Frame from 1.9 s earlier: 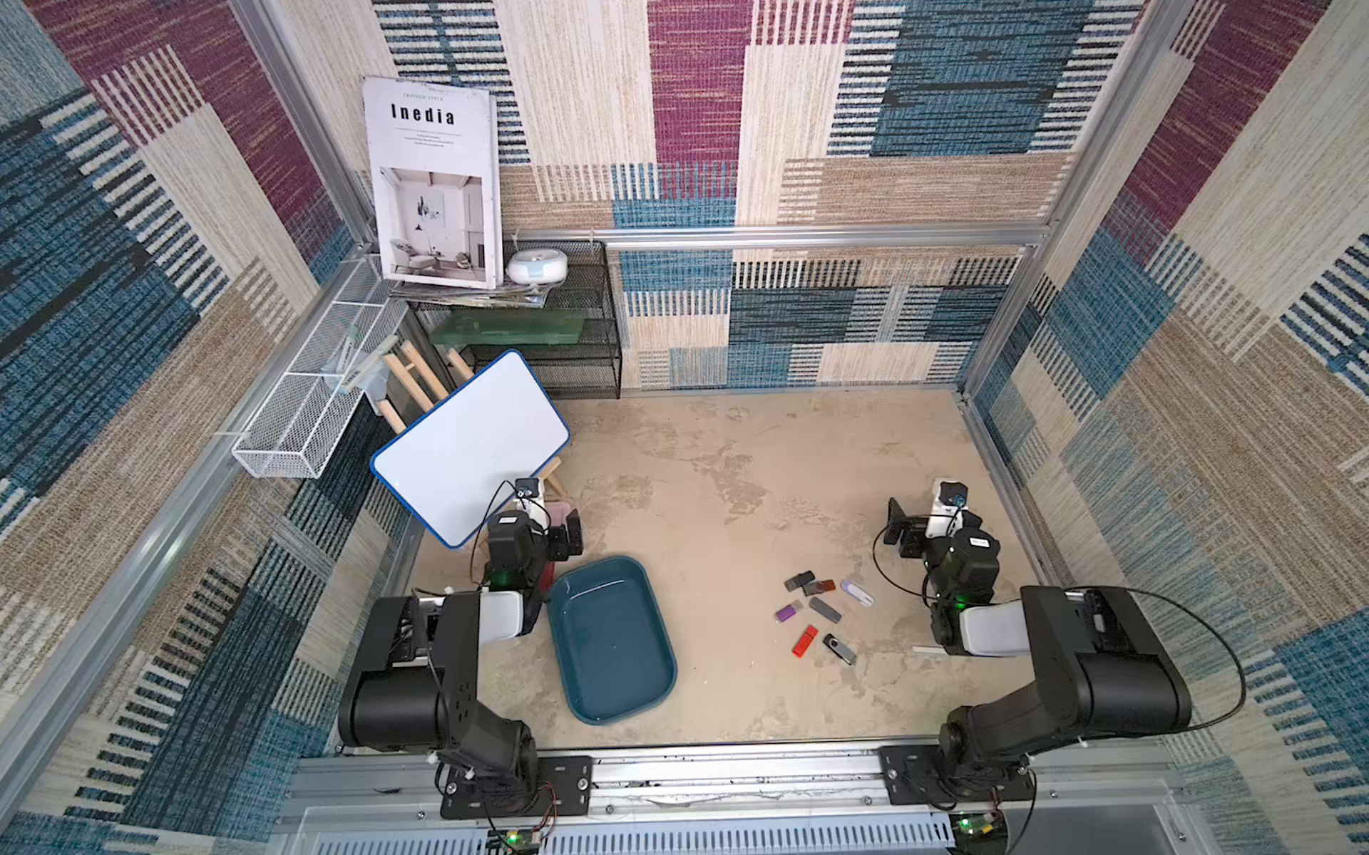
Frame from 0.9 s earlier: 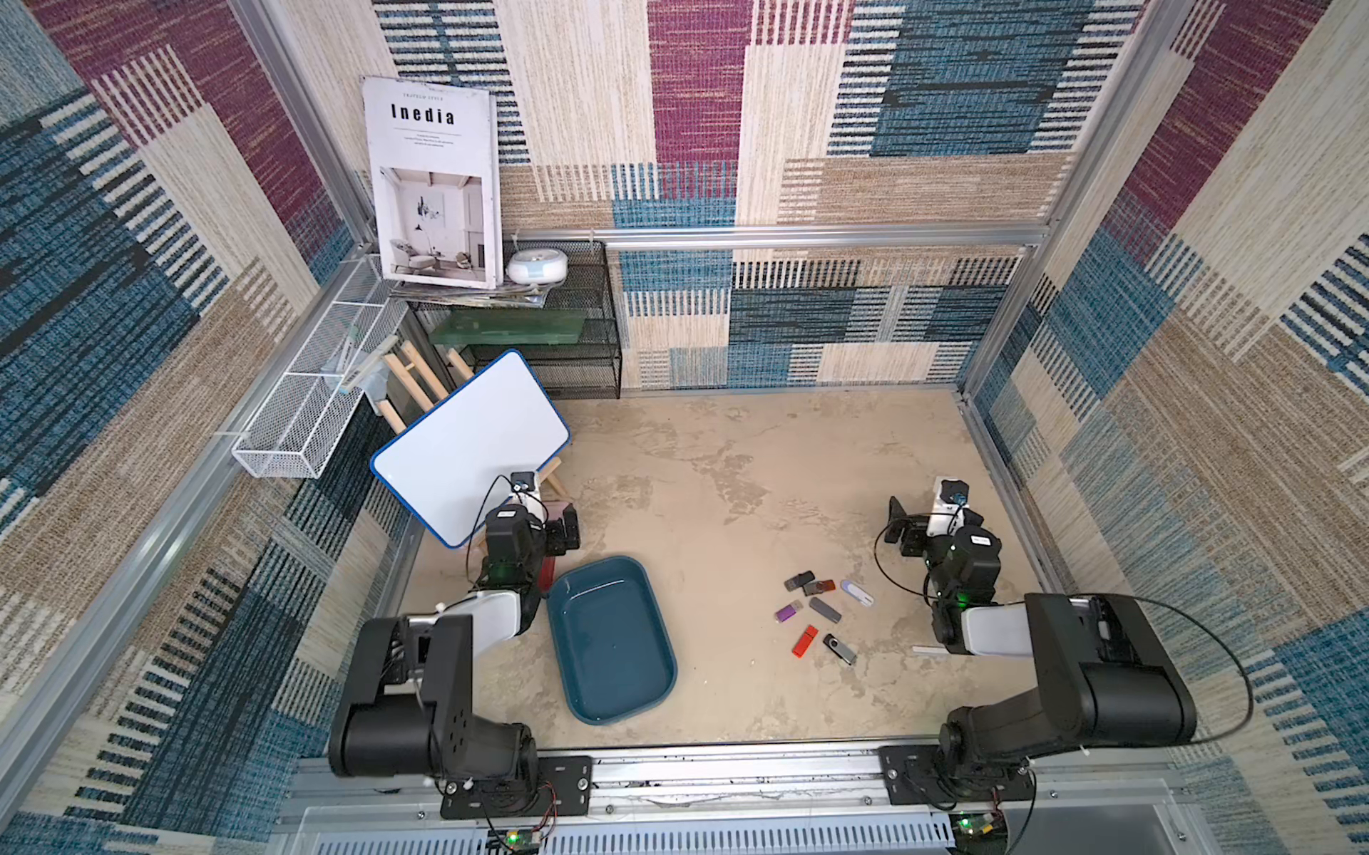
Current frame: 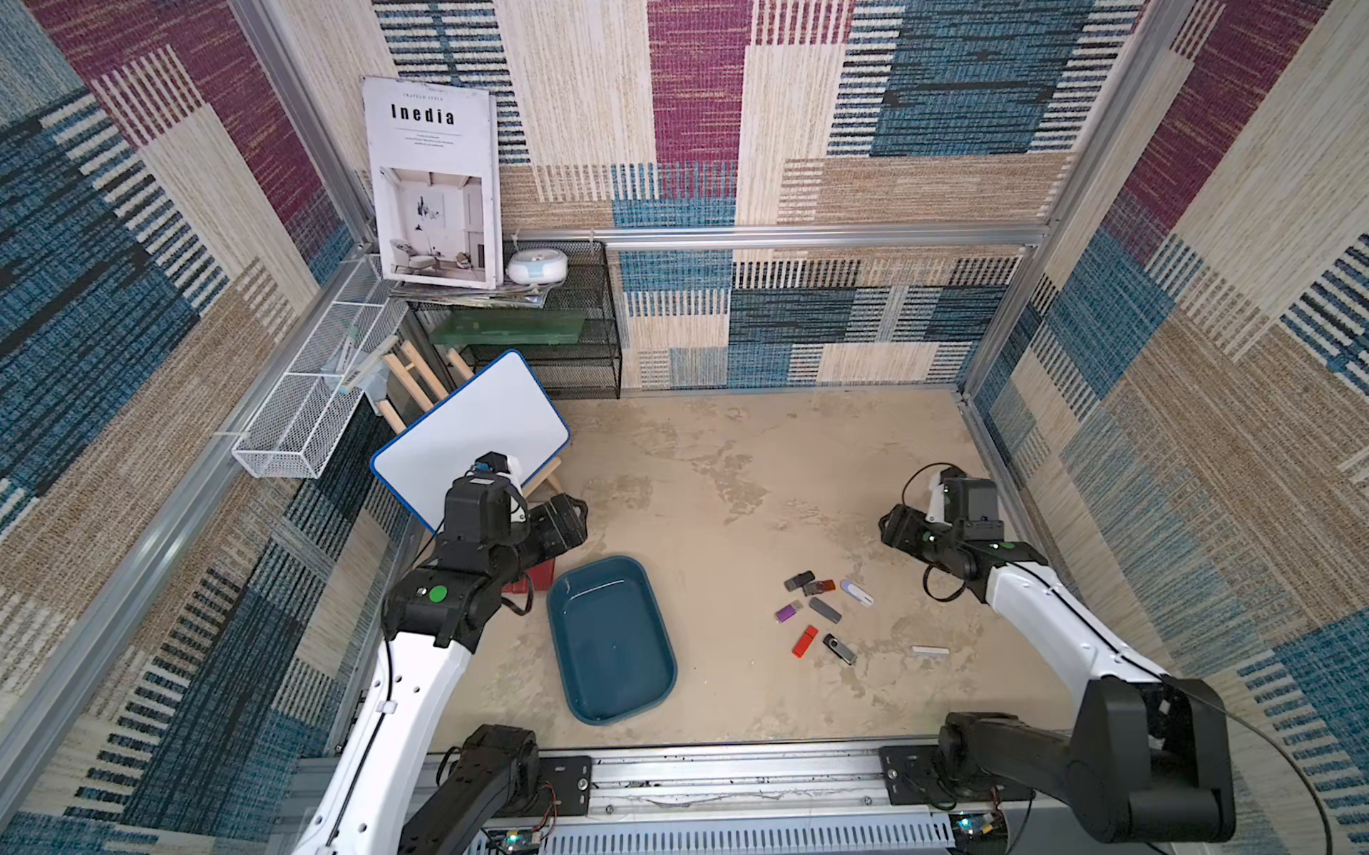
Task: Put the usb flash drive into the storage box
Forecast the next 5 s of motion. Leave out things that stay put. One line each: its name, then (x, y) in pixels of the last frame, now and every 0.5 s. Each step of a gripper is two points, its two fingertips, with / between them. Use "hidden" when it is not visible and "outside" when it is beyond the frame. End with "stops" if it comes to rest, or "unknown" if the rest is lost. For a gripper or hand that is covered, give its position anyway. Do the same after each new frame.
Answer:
white usb flash drive: (856, 592) (856, 592) hidden hidden (851, 594) (787, 574) (647, 595) (640, 589) (638, 590) (635, 592) hidden
robot's left gripper: (541, 526)/(585, 506) (544, 578)/(588, 565) stops
robot's right gripper: (880, 520)/(916, 536) (839, 568)/(873, 575) (831, 591)/(861, 597) (839, 593)/(860, 597) (846, 590)/(855, 591) (788, 552)/(798, 551) (619, 587)/(628, 584) (624, 576)/(634, 574) (630, 577)/(640, 576) (629, 582)/(646, 580) (619, 564)/(641, 562)

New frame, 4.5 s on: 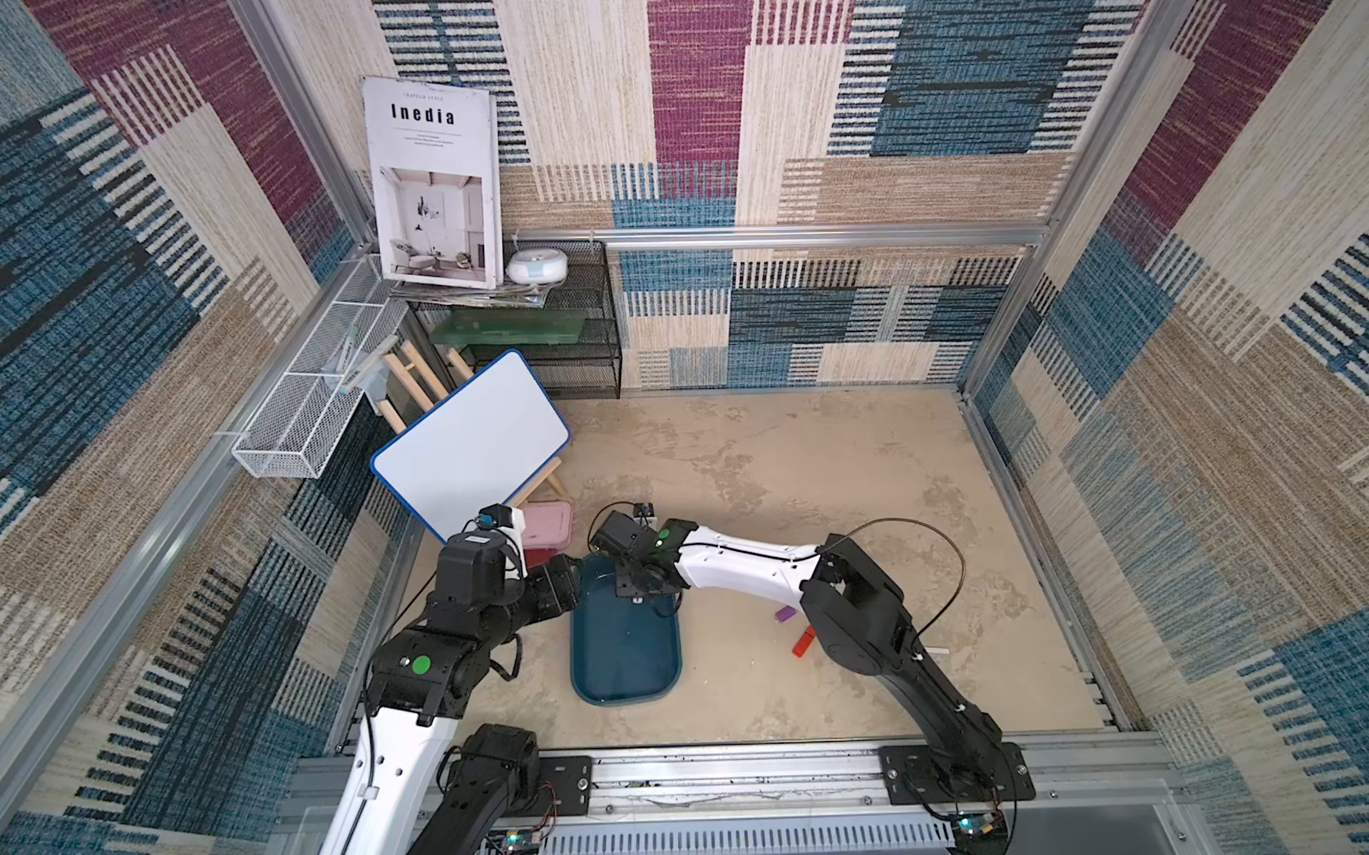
red usb flash drive: (804, 641) (804, 641) (804, 641) (804, 641) (804, 641) (804, 641) (804, 641) (841, 682) (856, 699) stops
robot's left gripper: (538, 578)/(583, 565) (538, 578)/(583, 565) (564, 584)/(606, 579) (711, 606)/(743, 627) (777, 603)/(798, 627) (779, 605)/(796, 625) (782, 612)/(793, 625) (794, 605)/(796, 607) (785, 600)/(786, 601) (785, 603)/(786, 604) (789, 589)/(800, 599)
robot's right gripper: (629, 582)/(646, 580) (619, 564)/(641, 562) (815, 526)/(840, 530) (875, 557)/(900, 565) stops

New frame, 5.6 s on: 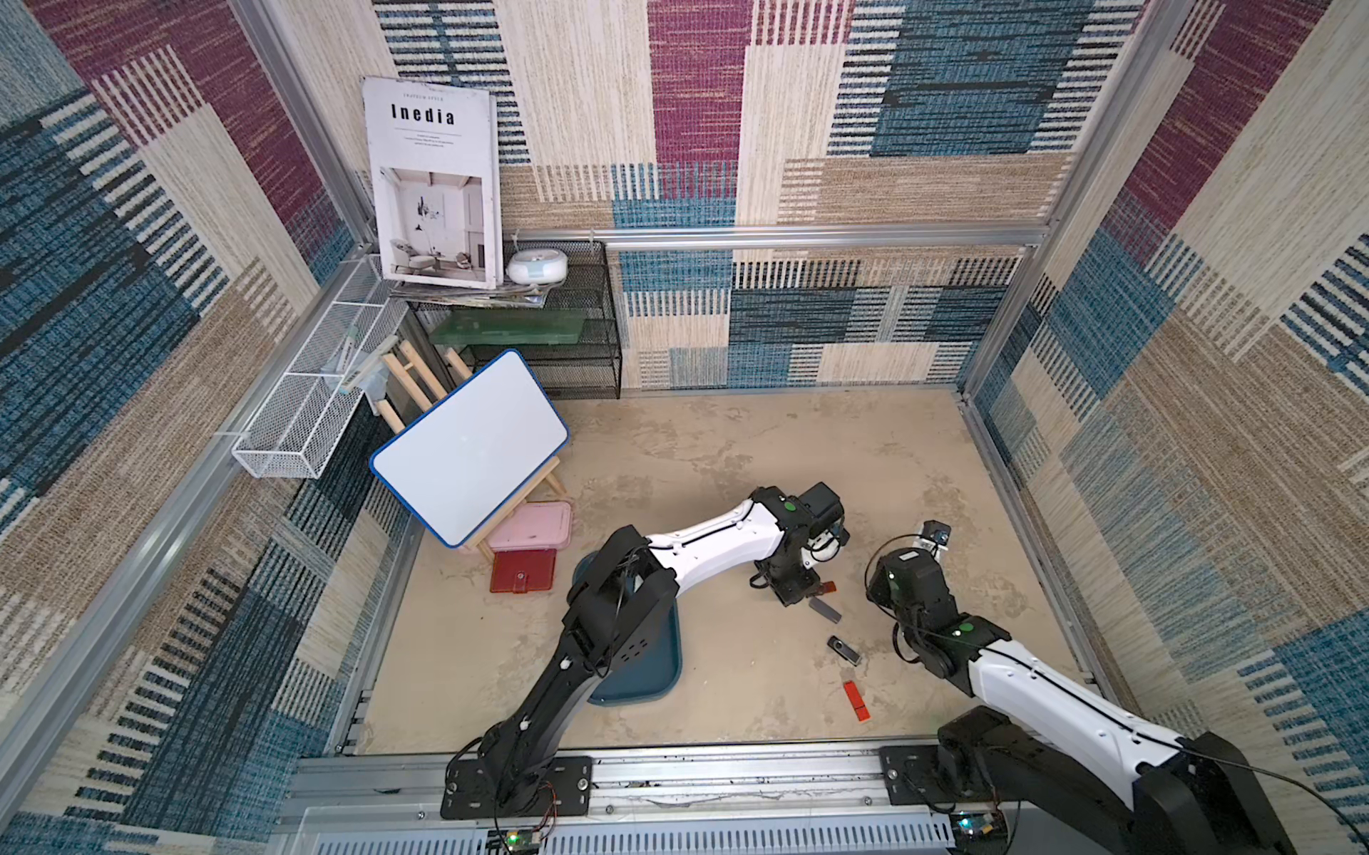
robot's left gripper: (784, 581)/(799, 601) (786, 574)/(798, 595) (788, 577)/(796, 592) (797, 580)/(802, 590) (797, 573)/(801, 581) (704, 566)/(712, 572) (615, 585)/(625, 586) (619, 589)/(628, 589) (618, 587)/(634, 587) (613, 576)/(633, 574) (593, 588)/(621, 588)
robot's right gripper: (881, 560)/(905, 569) (879, 557)/(903, 566) (878, 559)/(903, 568) (878, 558)/(903, 567) (878, 558)/(902, 567) (877, 559)/(901, 568) (876, 559)/(900, 567) (876, 559)/(900, 567) (875, 559)/(900, 568) (875, 559)/(900, 568) (838, 582)/(863, 588)

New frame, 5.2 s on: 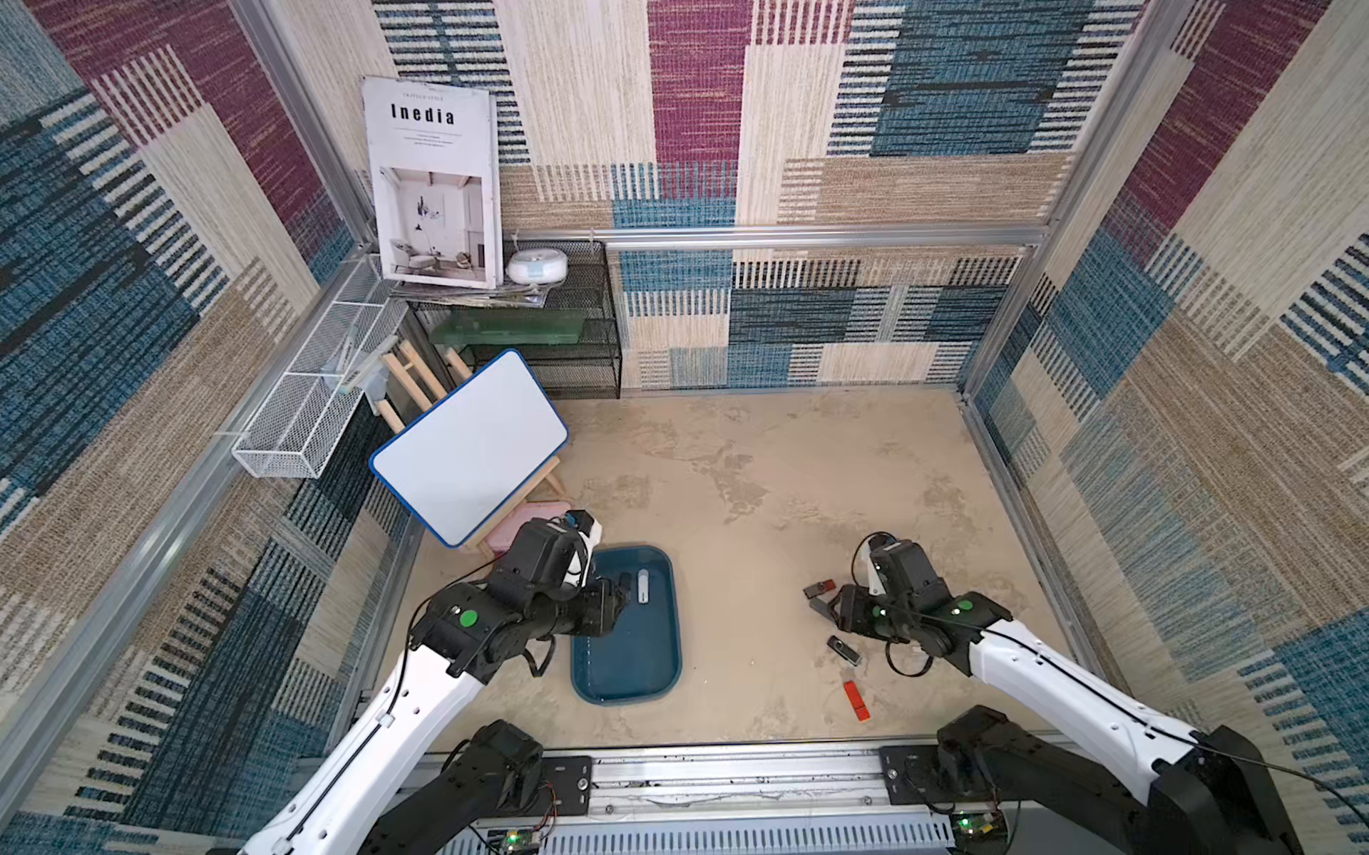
black and silver usb flash drive: (843, 650) hidden hidden hidden hidden hidden hidden hidden hidden (601, 594) (601, 594)
robot's left gripper: (596, 599)/(624, 601) (600, 600)/(629, 603) (603, 601)/(631, 604) (604, 602)/(632, 606) (602, 601)/(630, 604) (586, 593)/(616, 596) (548, 586)/(580, 583) (527, 586)/(560, 580) stops
robot's right gripper: (829, 607)/(855, 613) (824, 635)/(853, 641) (816, 653)/(843, 656) (823, 653)/(842, 654) (824, 652)/(835, 651) (783, 612)/(793, 611) (668, 603)/(678, 601) (596, 598)/(607, 598) (594, 583)/(604, 583) (593, 584)/(610, 584) (607, 564)/(625, 563)

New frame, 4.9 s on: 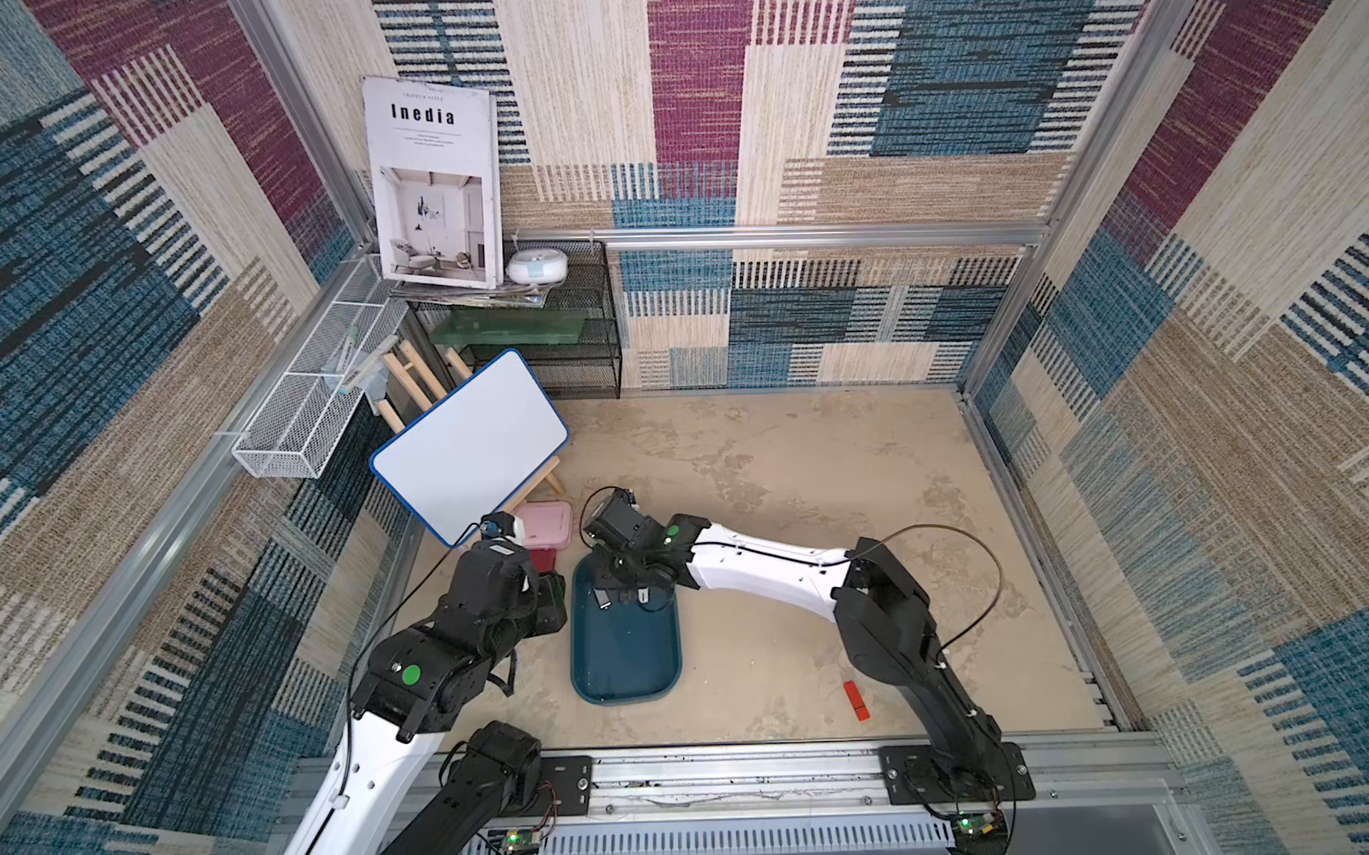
robot's left gripper: (528, 588)/(562, 581) (567, 592)/(600, 591) (671, 637)/(702, 647) (822, 680)/(857, 695) (831, 687)/(865, 701) (839, 694)/(870, 709) (835, 696)/(855, 707) (840, 698)/(848, 703) (811, 671)/(820, 677) (644, 609)/(653, 610) (654, 592)/(663, 591)
robot's right gripper: (595, 571)/(613, 571) (776, 534)/(794, 536) (892, 549)/(914, 559) (920, 552)/(943, 565) (916, 553)/(938, 566) stops

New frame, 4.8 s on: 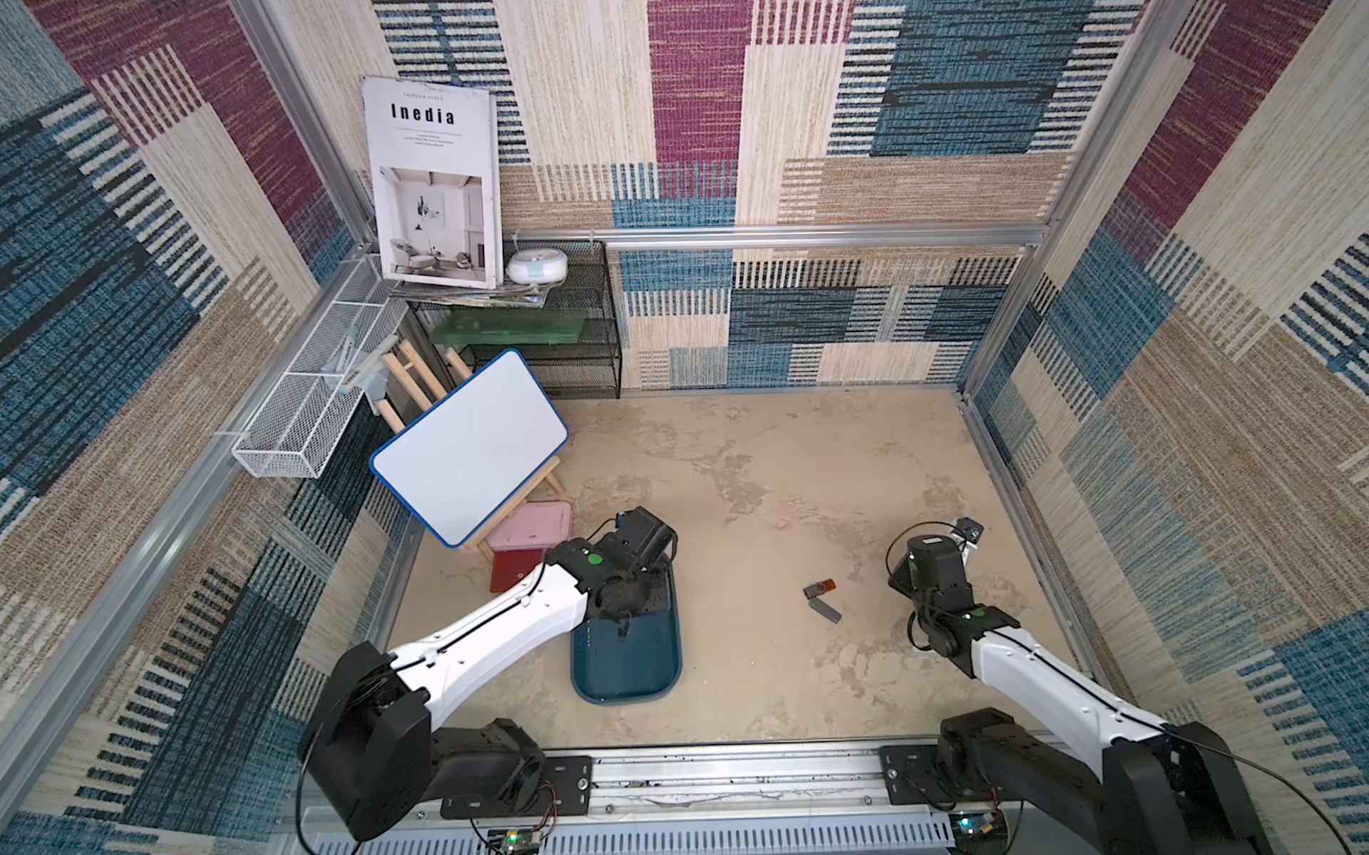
robot's left gripper: (645, 598)/(654, 597) (654, 593)/(662, 591) (655, 590)/(663, 588) (646, 591)/(666, 588) (644, 565)/(666, 562) (607, 600)/(633, 601) (591, 600)/(619, 601) stops
robot's right gripper: (910, 556)/(931, 569) (909, 558)/(931, 570) (909, 557)/(931, 570) (909, 557)/(931, 569) (906, 554)/(929, 568) (891, 570)/(917, 584) (898, 599)/(925, 618) (908, 624)/(939, 649) (910, 634)/(937, 656) (909, 644)/(926, 658) (911, 641)/(915, 644)

